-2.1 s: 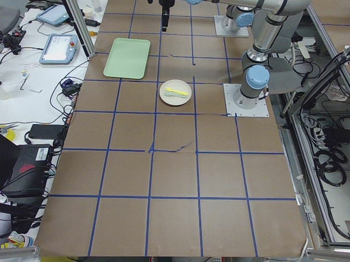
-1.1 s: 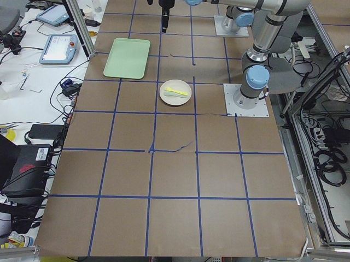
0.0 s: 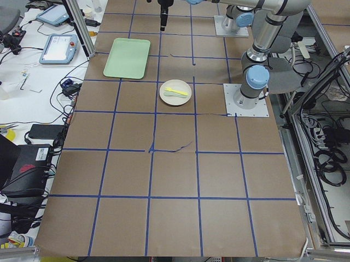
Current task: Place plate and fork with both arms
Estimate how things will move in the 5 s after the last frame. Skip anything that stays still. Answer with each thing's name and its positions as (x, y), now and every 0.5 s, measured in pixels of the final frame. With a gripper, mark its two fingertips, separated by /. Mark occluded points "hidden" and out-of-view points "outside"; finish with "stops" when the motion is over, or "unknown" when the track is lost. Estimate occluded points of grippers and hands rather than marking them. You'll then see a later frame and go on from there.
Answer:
cream round plate: (176, 92) (176, 92) (176, 92) (176, 92) (176, 92) (176, 92) (171, 88) (163, 81) (155, 74) (141, 65) (128, 57)
yellow plastic fork: (176, 91) (176, 91) (176, 91) (176, 91) (176, 91) (176, 91) (172, 87) (164, 80) (156, 73) hidden hidden
pale green spoon: (175, 95) (175, 95) (175, 95) (175, 95) (175, 95) (175, 95) (171, 91) (163, 84) (154, 76) hidden hidden
robot's left gripper: (162, 31)/(162, 20) (162, 32)/(162, 21) (162, 32)/(162, 21) (158, 41)/(157, 30) (163, 84)/(161, 72) (171, 103)/(170, 92) (179, 110)/(178, 104) (175, 106)/(175, 104) (157, 88)/(157, 87) (139, 72)/(139, 71) (130, 70)/(130, 69)

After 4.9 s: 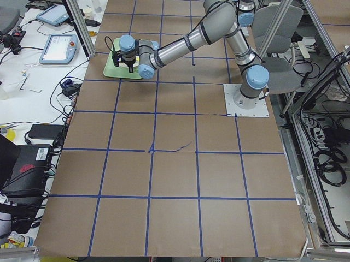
robot's left gripper: (130, 69)/(130, 69) (127, 71)/(126, 70) (128, 74)/(126, 66) (144, 61)/(141, 50) (166, 47)/(164, 37) (173, 44)/(172, 33) stops
robot's right gripper: outside outside outside outside (159, 2)/outside (140, 30)/(143, 21) (130, 53)/(133, 44) (130, 59)/(131, 53) (129, 60)/(131, 56) (129, 62)/(130, 59) (129, 62)/(130, 60)

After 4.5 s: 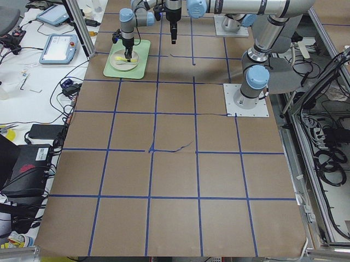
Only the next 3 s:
yellow plastic fork: (126, 60) (127, 58) (128, 55) (130, 49) (132, 45) (133, 46) (134, 46)
robot's right gripper: (129, 62)/(130, 59) (129, 62)/(130, 60) (131, 58)/(132, 56) (131, 47)/(131, 45) (136, 48)/(136, 46) (139, 35)/(140, 29) (153, 9)/(154, 1)

